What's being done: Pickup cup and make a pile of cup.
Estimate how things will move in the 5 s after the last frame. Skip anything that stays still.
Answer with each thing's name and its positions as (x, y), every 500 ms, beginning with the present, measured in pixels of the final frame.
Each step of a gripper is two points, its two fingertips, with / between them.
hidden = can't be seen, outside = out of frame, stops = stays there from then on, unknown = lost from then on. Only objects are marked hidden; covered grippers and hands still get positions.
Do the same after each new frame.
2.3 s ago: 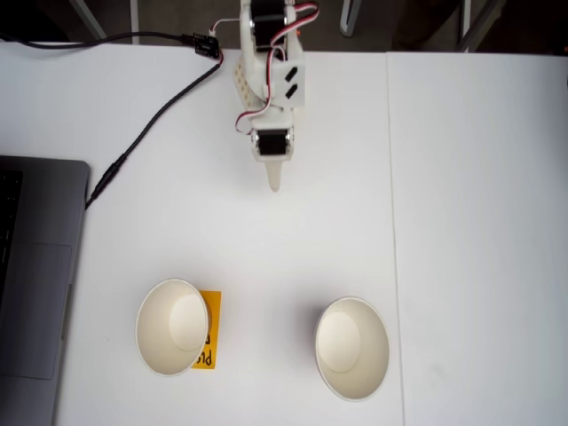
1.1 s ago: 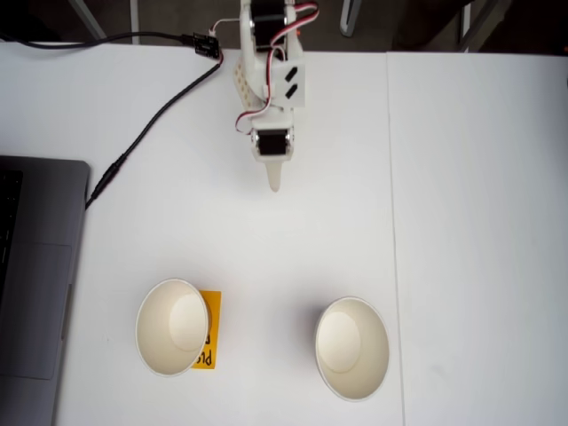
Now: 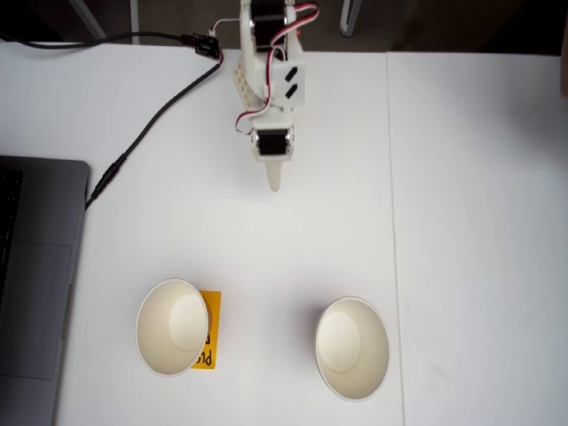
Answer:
white robot gripper: (274, 190)/(274, 185) (274, 190)/(274, 185) (274, 190)/(274, 185) (276, 196)/(276, 190) (280, 230)/(280, 224) (240, 261)/(241, 255) (193, 288)/(199, 276) (167, 304)/(187, 260) (166, 311)/(190, 251) (164, 332)/(189, 263) (161, 336)/(187, 264)

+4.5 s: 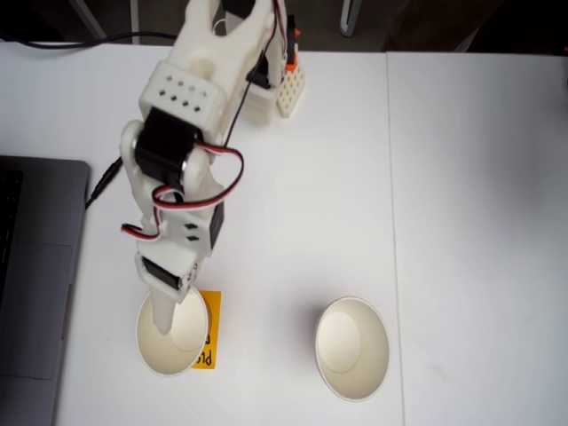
paper cup with yellow note: (172, 328) (172, 328) (172, 328) (172, 328) (172, 328) (172, 328) (172, 328) (170, 331) (167, 336) (164, 341) (184, 340)
white robot gripper: (164, 332)/(189, 263) (161, 336)/(187, 264) (167, 335)/(192, 264) (177, 324)/(198, 257) (181, 319)/(202, 254) (182, 313)/(198, 267) (183, 307)/(193, 280) (181, 309)/(190, 290) (180, 313)/(186, 299) (178, 317)/(182, 309) (190, 320)/(192, 313)

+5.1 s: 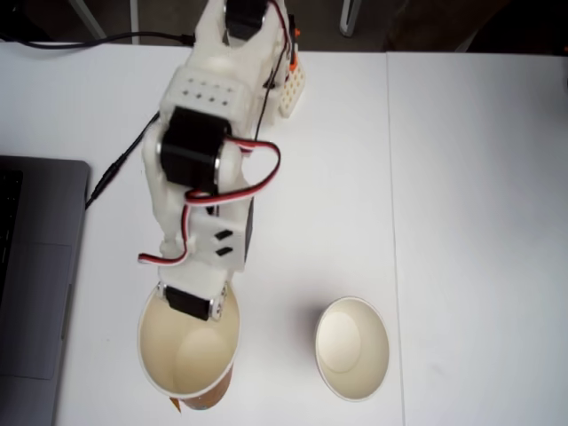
paper cup with yellow note: (189, 340) (263, 327) (336, 315) (366, 309) (367, 309) (368, 308) (368, 305) (374, 310) (373, 318) (370, 327) (366, 335)
white robot gripper: (193, 320)/(194, 313) (260, 307)/(260, 300) (326, 293)/(325, 286) (353, 287)/(351, 280) (352, 286)/(350, 279) (352, 285)/(350, 278) (351, 282)/(350, 275) (356, 287)/(355, 280) (355, 294)/(353, 287) (352, 301)/(350, 294) (353, 312)/(347, 296)

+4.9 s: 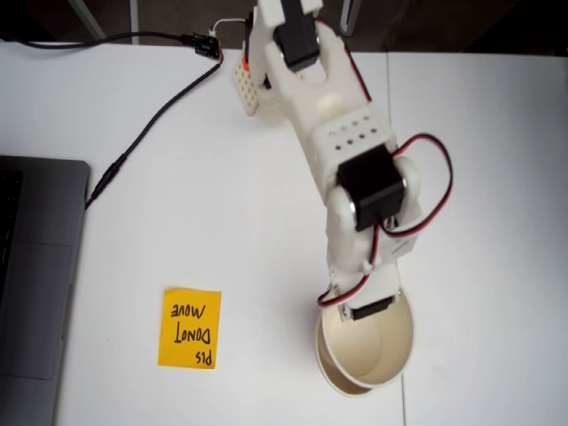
paper cup with yellow note: (367, 334) (360, 343) (357, 346) stops
white robot gripper: (350, 303)/(347, 296) (365, 349)/(347, 296) (371, 367)/(347, 296) (364, 346)/(342, 277) (335, 321)/(320, 251) (296, 302)/(289, 229) (279, 304)/(278, 236) (272, 281)/(272, 220) (273, 262)/(273, 208) (271, 240)/(271, 201) (270, 219)/(270, 195)

